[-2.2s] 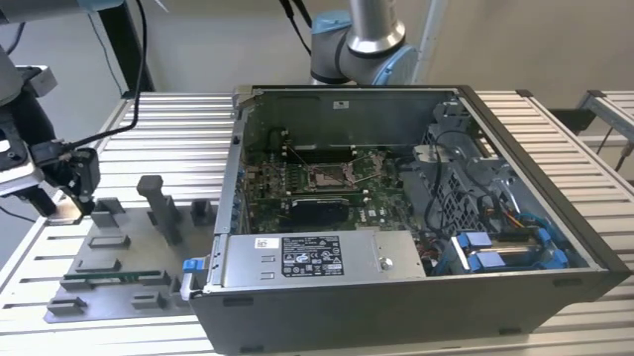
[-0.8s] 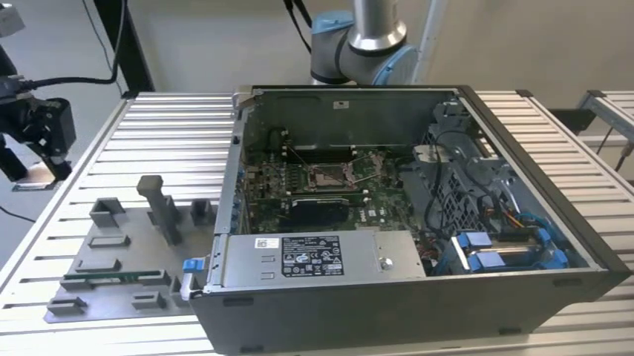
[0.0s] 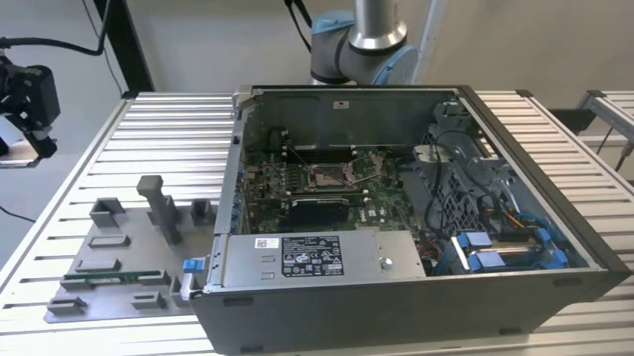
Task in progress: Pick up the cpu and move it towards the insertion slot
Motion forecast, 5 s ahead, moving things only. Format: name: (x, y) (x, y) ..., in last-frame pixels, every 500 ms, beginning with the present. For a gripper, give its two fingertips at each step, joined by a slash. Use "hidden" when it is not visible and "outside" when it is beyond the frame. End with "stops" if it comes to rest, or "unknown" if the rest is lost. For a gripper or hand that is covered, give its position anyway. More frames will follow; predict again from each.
square silver CPU: (21, 154) (13, 144) (13, 140) (17, 140) (37, 140) (56, 140) (76, 140) (97, 139) (118, 138) (139, 137) (160, 136)
gripper: (27, 153)/(27, 153) (19, 141)/(19, 141) (16, 137)/(16, 137) (17, 137)/(17, 137) (35, 137)/(35, 137) (57, 138)/(57, 138) (78, 138)/(78, 138) (99, 138)/(99, 138) (120, 138)/(120, 138) (141, 138)/(141, 138) (161, 138)/(161, 138)

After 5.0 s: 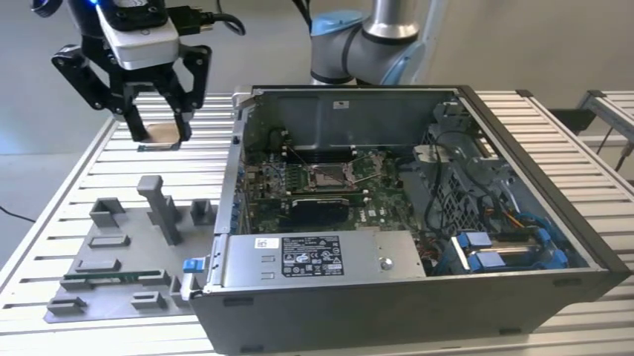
square silver CPU: (160, 136) (181, 136) (202, 135) (223, 134) (246, 134) (265, 133) (283, 133) (301, 133) (321, 132) (337, 131) (348, 129)
gripper: (161, 138)/(161, 138) (181, 138)/(181, 138) (201, 138)/(201, 138) (221, 138)/(221, 138) (243, 138)/(243, 138) (261, 137)/(261, 137) (278, 137)/(278, 137) (296, 137)/(296, 137) (314, 137)/(314, 137) (333, 137)/(333, 137) (345, 137)/(345, 137)

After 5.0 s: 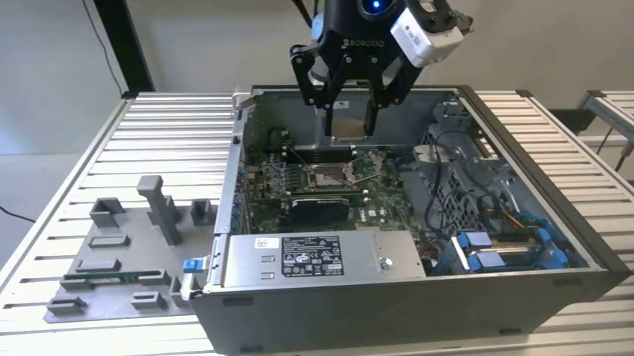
square silver CPU: (348, 129) (346, 124) (343, 117) (341, 111) (338, 104) (337, 99) (338, 96) (338, 94) stops
gripper: (345, 137)/(345, 137) (344, 131)/(344, 131) (342, 124)/(342, 124) (339, 117)/(339, 117) (337, 110)/(337, 110) (334, 103)/(334, 103) (334, 99)/(334, 99) (337, 98)/(337, 98) stops

